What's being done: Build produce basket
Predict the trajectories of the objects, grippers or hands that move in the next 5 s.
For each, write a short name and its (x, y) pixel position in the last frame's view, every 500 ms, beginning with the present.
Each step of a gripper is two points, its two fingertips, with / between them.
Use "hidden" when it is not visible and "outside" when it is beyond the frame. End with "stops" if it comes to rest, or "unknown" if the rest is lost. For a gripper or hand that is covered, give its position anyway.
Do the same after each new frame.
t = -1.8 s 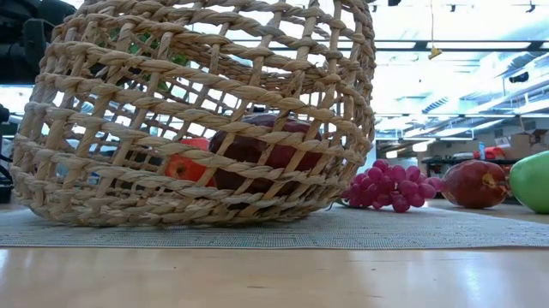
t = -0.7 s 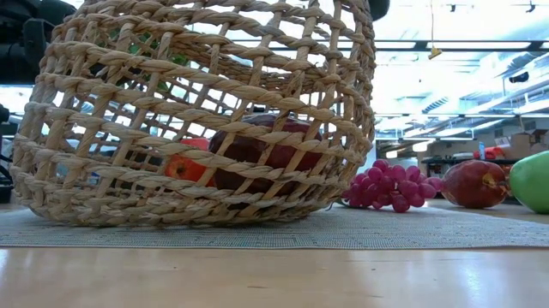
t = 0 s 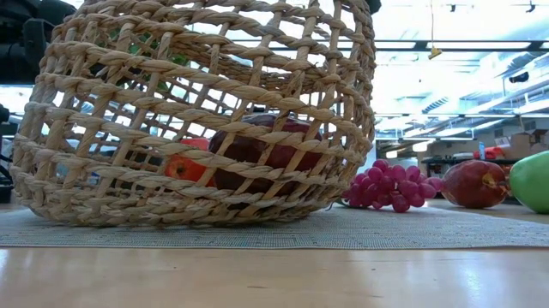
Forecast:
green pear: hidden hidden hidden hidden hidden (256, 36) (245, 76) (259, 88) hidden hidden hidden
black robot gripper: outside outside outside outside outside (249, 29)/(270, 35) (225, 68)/(254, 72) outside outside outside (484, 104)/(508, 105)

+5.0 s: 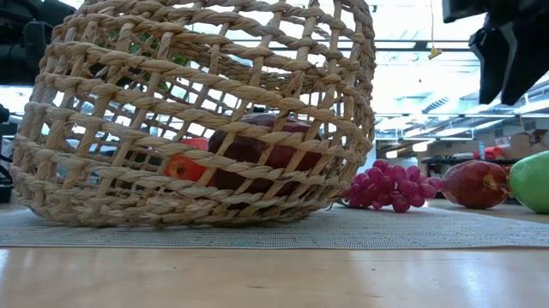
red-yellow pomegranate: (475, 184) (475, 184) (475, 184) (467, 180) (448, 169) (428, 158) (380, 86) hidden hidden hidden (309, 16)
black robot gripper: (484, 104)/(508, 105) (471, 128)/(496, 127) (459, 151)/(484, 149) (446, 164)/(471, 160) (433, 160)/(455, 156) (420, 156)/(439, 152) (376, 84)/(392, 82) outside outside outside (304, 17)/(323, 21)

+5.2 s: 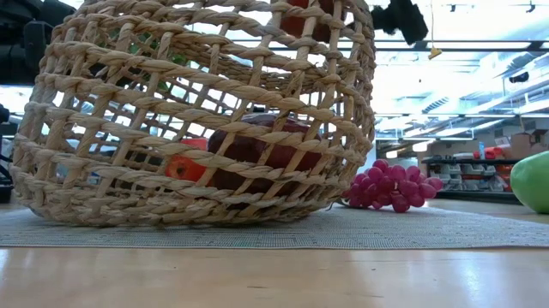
red-yellow pomegranate: (309, 16) (313, 4) (303, 4) (288, 7) (280, 9) hidden (274, 1) (263, 13) (232, 44) (195, 79) (115, 151)
black robot gripper: (304, 17)/(323, 21) (307, 3)/(325, 7) (297, 2)/(316, 7) (284, 4)/(303, 11) (276, 5)/(296, 14) outside outside (250, 12)/(269, 24) (230, 33)/(252, 44) (221, 46)/(248, 55) (245, 40)/(273, 43)

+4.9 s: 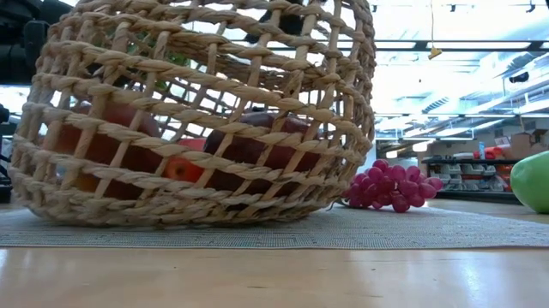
red-yellow pomegranate: (108, 150) (144, 156) stops
black robot gripper: (245, 40)/(273, 43) outside (510, 76)/(519, 70) outside outside outside outside outside outside outside outside

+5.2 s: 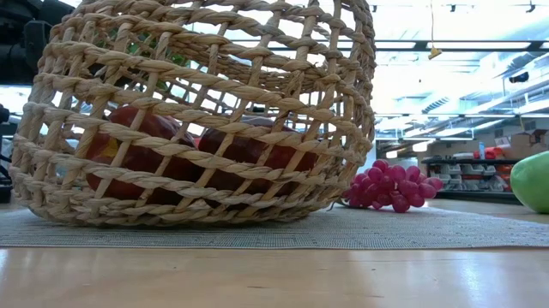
red-yellow pomegranate: (144, 156) (144, 156) (144, 156) (144, 156) (144, 156) (144, 156) (144, 156) (143, 156) (132, 156) stops
green pear: hidden hidden hidden hidden hidden hidden (263, 56) (284, 94) (321, 129) (323, 135) (323, 135)
black robot gripper: outside outside outside outside outside outside (249, 41)/(280, 51) (263, 56)/(303, 64) outside (434, 53)/(446, 51) outside

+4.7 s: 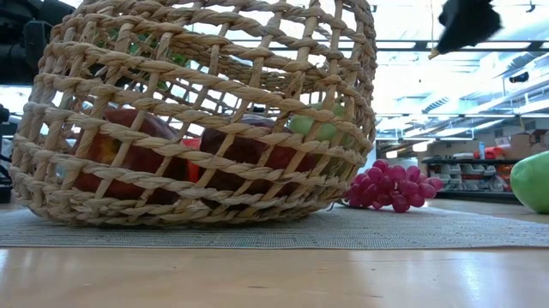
bright red apple: hidden hidden hidden hidden (546, 152) (496, 92) (429, 12) hidden hidden hidden hidden

